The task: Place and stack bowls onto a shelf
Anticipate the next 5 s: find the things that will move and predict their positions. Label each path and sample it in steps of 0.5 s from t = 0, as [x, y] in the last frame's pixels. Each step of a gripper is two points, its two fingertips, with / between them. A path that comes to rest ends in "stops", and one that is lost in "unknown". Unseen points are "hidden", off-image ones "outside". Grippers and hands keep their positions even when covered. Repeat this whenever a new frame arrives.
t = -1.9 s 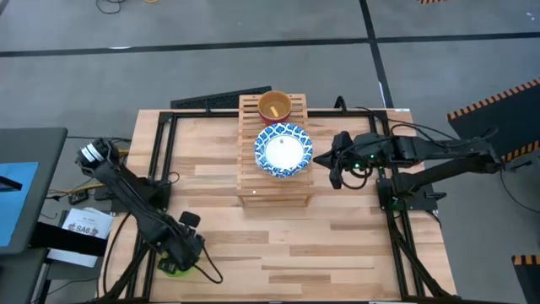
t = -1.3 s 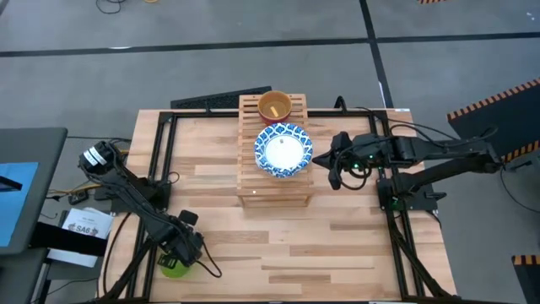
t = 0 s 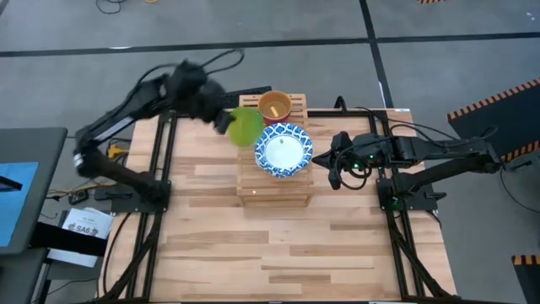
green bowl: [245, 127] [273, 101] stops
robot's left gripper: [234, 121]/[234, 121] [263, 95]/[263, 95] [262, 93]/[265, 95] [253, 78]/[259, 83] [275, 86]/[275, 86] [272, 84]/[272, 84] [273, 87]/[273, 87] [275, 115]/[275, 115] [273, 137]/[273, 137] [226, 152]/[226, 152] [209, 167]/[209, 167]
robot's right gripper: [312, 160]/[312, 160] [309, 162]/[309, 162] [301, 171]/[301, 171] [303, 158]/[303, 157] [304, 147]/[304, 147] [304, 147]/[304, 147] [304, 147]/[304, 147] [313, 140]/[314, 139] [318, 143]/[318, 143] stops

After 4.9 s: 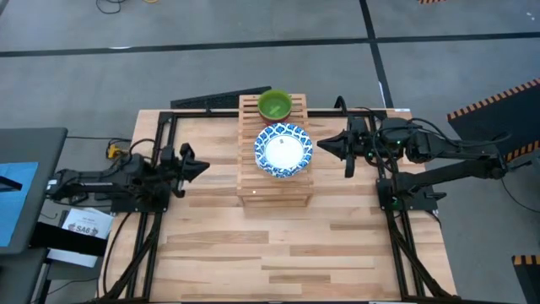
robot's left gripper: [211, 165]/[211, 165] [207, 168]/[207, 168] [214, 179]/[214, 179] stops
robot's right gripper: [317, 144]/[317, 143] [322, 153]/[322, 152] [328, 167]/[328, 167] [339, 171]/[339, 171] [338, 180]/[338, 180] stops

